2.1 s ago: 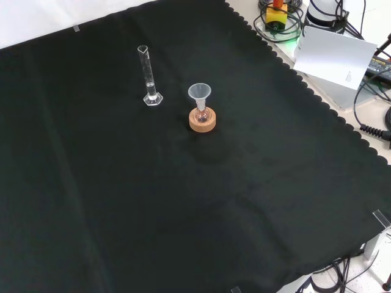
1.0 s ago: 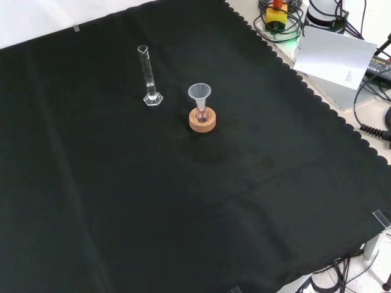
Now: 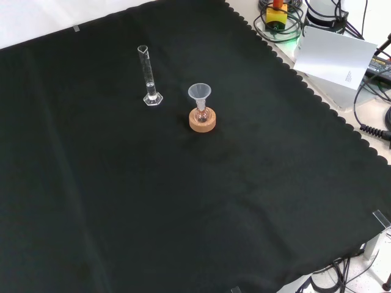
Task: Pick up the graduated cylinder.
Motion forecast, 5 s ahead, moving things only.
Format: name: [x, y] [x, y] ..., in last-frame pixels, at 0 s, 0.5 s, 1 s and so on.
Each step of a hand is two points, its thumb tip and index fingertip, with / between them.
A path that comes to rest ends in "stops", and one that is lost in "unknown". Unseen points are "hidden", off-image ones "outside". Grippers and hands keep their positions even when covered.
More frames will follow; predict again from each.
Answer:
five-fingered robot hand: outside [169, 15]/[136, 6] [167, 21]/[134, 12] [163, 31]/[130, 21] [160, 31]/[125, 18] [160, 30]/[120, 14] [165, 47]/[126, 37] [167, 59]/[132, 53] [165, 64]/[132, 61] [163, 70]/[131, 69] [162, 74]/[131, 75]

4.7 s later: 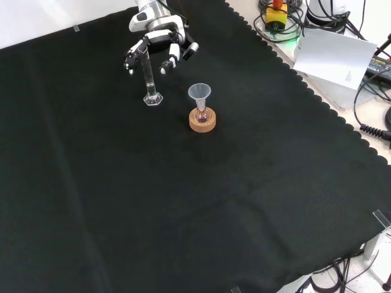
five-fingered robot hand: [162, 73]/[131, 73] [162, 75]/[132, 76] [161, 78]/[133, 80] [161, 78]/[135, 81] [160, 79]/[136, 83] [159, 80]/[138, 84] [158, 79]/[139, 85] [157, 78]/[141, 85] [155, 79]/[143, 85] stops

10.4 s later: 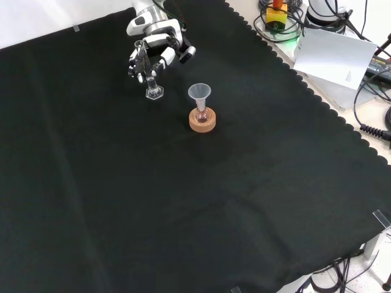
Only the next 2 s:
glass graduated cylinder: [147, 71] [148, 64] [150, 57] [157, 53] [165, 48]
five-fingered robot hand: [153, 74]/[141, 81] [154, 69]/[141, 74] [157, 65]/[144, 69] [164, 61]/[150, 64] [172, 56]/[157, 59]

